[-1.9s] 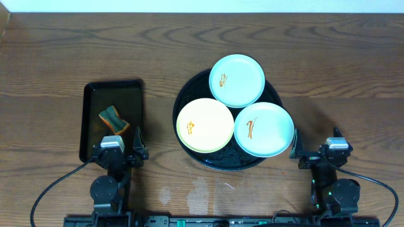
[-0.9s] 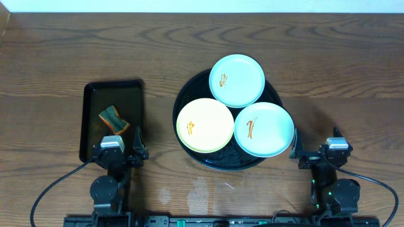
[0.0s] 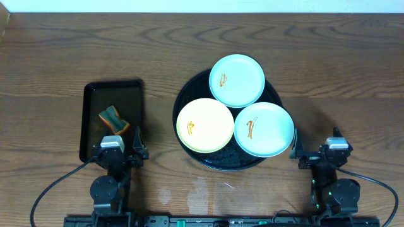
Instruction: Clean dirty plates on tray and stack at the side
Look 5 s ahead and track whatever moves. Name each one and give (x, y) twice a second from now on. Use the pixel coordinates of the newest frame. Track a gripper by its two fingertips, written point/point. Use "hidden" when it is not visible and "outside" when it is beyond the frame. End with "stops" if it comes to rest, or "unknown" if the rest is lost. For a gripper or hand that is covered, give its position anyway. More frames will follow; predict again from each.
robot's left gripper: (112, 124)/(141, 125) (112, 124)/(141, 125) (116, 119)/(146, 123) (94, 104)/(127, 102) (94, 75)/(124, 70) (96, 91)/(122, 80) (99, 119)/(122, 103) (102, 110)/(123, 94) (110, 119)/(129, 106) (114, 120)/(129, 109) (110, 122)/(123, 111)

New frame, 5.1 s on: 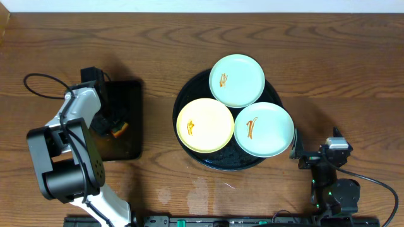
green and orange sponge: (114, 122) (113, 120) (112, 119) (108, 115) (105, 105) (103, 96) (110, 111) (100, 88) (103, 95) (112, 112) (112, 78)
robot's left gripper: (110, 122)/(124, 110) (115, 116)/(122, 111) (108, 116)/(122, 105) (115, 115)/(116, 114) (98, 86)/(100, 85) (108, 93)/(109, 92) (115, 107)/(117, 106) (91, 66)/(92, 65) (108, 87)/(109, 86) (110, 94)/(112, 93) (105, 58)/(107, 58)

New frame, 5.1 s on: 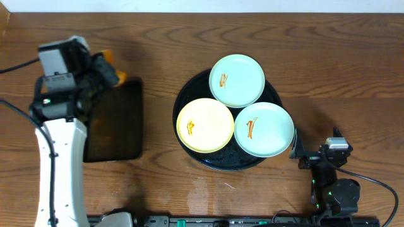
green and orange sponge: (112, 68) (188, 103) (207, 117) (213, 119) (213, 118) (212, 117) (210, 117) (203, 113) stops
robot's left gripper: (118, 59)/(119, 58) (199, 98)/(201, 98) (221, 113)/(223, 113) (222, 115)/(224, 115) (222, 114)/(223, 114) (221, 113)/(222, 113) (220, 112)/(221, 112) (212, 108)/(213, 107) stops
robot's right gripper: (298, 129)/(333, 128) (298, 129)/(333, 128) (298, 129)/(333, 128) (296, 127)/(331, 123) (310, 106)/(353, 99) (293, 27)/(334, 9) (259, 78)/(284, 76) (238, 85)/(265, 81) (223, 102)/(236, 99) (224, 114)/(235, 111) (226, 117)/(232, 114)

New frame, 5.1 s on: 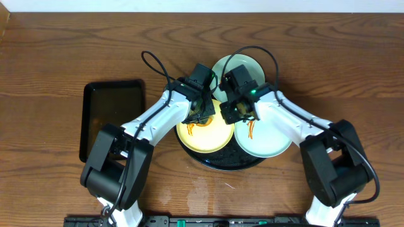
green and orange sponge: (201, 113) (203, 116) (208, 120) (204, 124) (193, 127) (193, 119) (188, 116) (182, 116) hidden (123, 100) (119, 101)
yellow plate: (205, 125) (205, 125) (205, 125) (205, 125) (205, 125) (204, 122) (202, 121) (199, 121) (196, 120) (211, 96) (215, 79)
light green plate: (264, 129) (264, 130) (264, 130) (264, 130) (264, 130) (262, 135) (259, 138) (256, 141) (260, 134) stops
robot's left gripper: (210, 108)/(212, 108) (212, 113)/(214, 112) (213, 117)/(225, 114) (214, 115)/(216, 115) (196, 122)/(197, 122) (193, 110)/(195, 110) (202, 117)/(203, 116) (180, 111)/(181, 111) (156, 84)/(158, 84) (116, 87)/(117, 86) (111, 88)/(112, 87)
robot's right gripper: (224, 116)/(230, 114) (226, 119)/(229, 117) (225, 119)/(230, 117) (223, 119)/(230, 117) (224, 119)/(230, 117) (224, 120)/(230, 118) (224, 120)/(230, 118) (226, 119)/(226, 119) (218, 105)/(218, 105) (232, 75)/(232, 75) (218, 56)/(218, 56)

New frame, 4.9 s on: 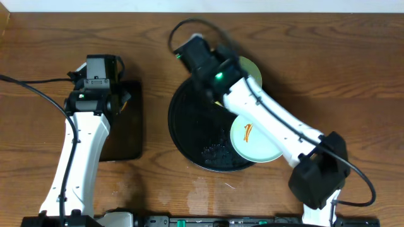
green and orange sponge: (119, 101) (119, 101) (119, 101) (119, 101) (119, 101) (119, 102) (119, 102) (119, 102) (119, 102) (138, 102) (169, 102)
yellow plate: (220, 81) (205, 82) (233, 75) (279, 59) (300, 62) (303, 67) (306, 72) stops
light green plate: (234, 82) (234, 82) (234, 82) (234, 82) (234, 82) (234, 82) (234, 82) (234, 82) (226, 87) (217, 92) (211, 97)
robot's left gripper: (111, 88)/(112, 87) (111, 88)/(112, 87) (111, 88)/(112, 88) (111, 88)/(112, 87) (111, 88)/(112, 87) (111, 88)/(112, 87) (111, 88)/(112, 87) (111, 88)/(112, 87) (111, 89)/(112, 88) (149, 81)/(151, 80) (197, 85)/(198, 85)
robot's right gripper: (224, 55)/(224, 55) (208, 62)/(208, 62) (242, 64)/(242, 64) (317, 51)/(317, 51) (321, 65)/(340, 71) (260, 61)/(280, 62) (250, 73)/(265, 75) (253, 78)/(264, 79) (254, 84)/(254, 84) (230, 94)/(230, 94) (228, 96)/(228, 96)

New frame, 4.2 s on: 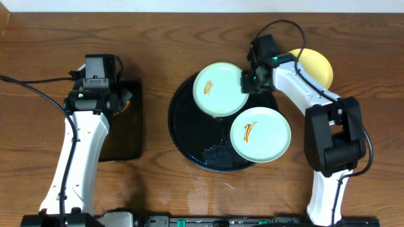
green and orange sponge: (120, 102) (151, 102) (181, 102) (205, 100) (199, 95) (193, 90) hidden hidden (134, 69) hidden (117, 90)
light green plate: (221, 90) (215, 94) (208, 99) (203, 103) (203, 103) (203, 103) (203, 103) (204, 103) (212, 94) (213, 75) (221, 68)
robot's left gripper: (116, 86)/(117, 85) (172, 85)/(173, 85) (206, 89)/(208, 89) (209, 94)/(210, 93) (188, 91)/(189, 90) (198, 80)/(199, 79) (201, 102)/(202, 101) (172, 83)/(173, 83) (127, 74)/(128, 74) (108, 79)/(109, 78) (109, 81)/(110, 81)
robot's right gripper: (246, 88)/(246, 88) (228, 95)/(228, 95) (227, 96)/(227, 96) (227, 96)/(227, 96) (227, 97)/(227, 97) (227, 97)/(227, 97) (227, 97)/(227, 97) (227, 98)/(227, 98) (235, 68)/(235, 68) (219, 48)/(219, 48) (220, 47)/(220, 47)

